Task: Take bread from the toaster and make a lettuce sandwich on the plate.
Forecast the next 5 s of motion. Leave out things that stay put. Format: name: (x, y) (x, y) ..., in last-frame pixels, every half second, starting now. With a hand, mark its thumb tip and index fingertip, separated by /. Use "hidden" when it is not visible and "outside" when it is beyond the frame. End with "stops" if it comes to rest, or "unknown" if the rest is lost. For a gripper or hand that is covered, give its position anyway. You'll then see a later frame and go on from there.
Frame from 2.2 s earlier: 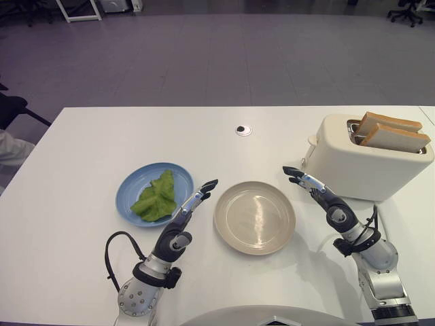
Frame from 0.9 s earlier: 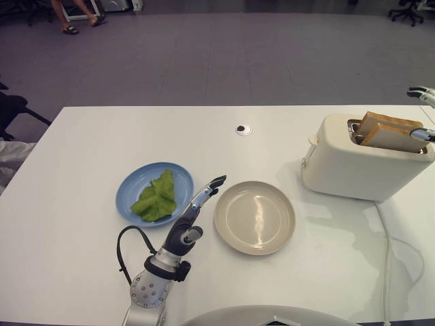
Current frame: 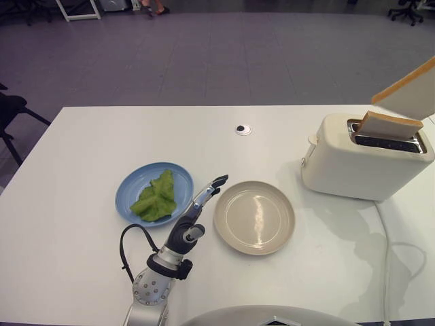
bread slice: (416, 92) (277, 184) (266, 201) (255, 217) stops
green lettuce leaf: (156, 199) (156, 199) (156, 199) (156, 199) (156, 199) (154, 200) (178, 198) (238, 201) (248, 212) stops
left robot hand: (190, 237)/(222, 182) (190, 232)/(218, 185) (189, 232)/(218, 185) (188, 232)/(217, 185) (164, 220)/(171, 184) (147, 212)/(142, 187) (167, 207)/(166, 190) (225, 204)/(226, 188) (246, 219)/(244, 186) (212, 230)/(233, 179) (205, 235)/(233, 180)
right robot hand: outside (300, 181)/(288, 162) (288, 219)/(269, 186) (277, 256)/(249, 210) (279, 251)/(252, 203) (277, 250)/(251, 201) (292, 232)/(269, 183) (315, 202)/(298, 153) (310, 207)/(290, 160) (354, 153)/(352, 107) (375, 132)/(381, 101)

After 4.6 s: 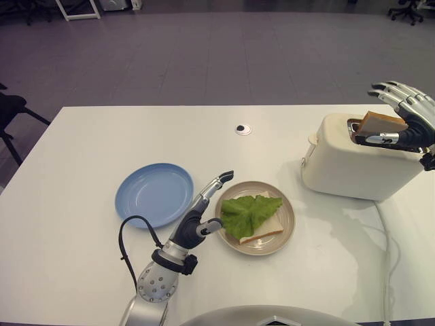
bread slice: (255, 217) (255, 217) (255, 217) (255, 217) (255, 218) (256, 218) (256, 216) (251, 209) (248, 207) (249, 201) (250, 183)
bread slice: (385, 134) (386, 130) (393, 96) (320, 159) (265, 215) (261, 216) (261, 216) (257, 210) (254, 208) (254, 202) (254, 184)
green lettuce leaf: (248, 214) (248, 214) (248, 214) (248, 214) (247, 213) (246, 211) (245, 208) (242, 202) (238, 200) (240, 194) (242, 177)
beige plate: (254, 218) (254, 218) (254, 218) (254, 218) (255, 218) (256, 219) (256, 217) (251, 211) (248, 209) (250, 203) (251, 185)
left robot hand: (203, 232)/(230, 177) (206, 235)/(234, 180) (204, 235)/(232, 180) (199, 230)/(226, 176) (203, 232)/(230, 180) (222, 243)/(245, 193) (258, 262)/(259, 215) (256, 260)/(257, 210) (242, 261)/(250, 207) (213, 268)/(218, 255) (226, 223)/(230, 213)
right robot hand: (366, 139)/(368, 94) (377, 130)/(384, 103) (405, 90)/(416, 78) (330, 148)/(332, 135) (264, 203)/(260, 187) (257, 203)/(252, 187) (260, 193)/(246, 172) (290, 170)/(268, 143) (319, 215)/(287, 187) (297, 261)/(287, 250) (276, 230)/(271, 221)

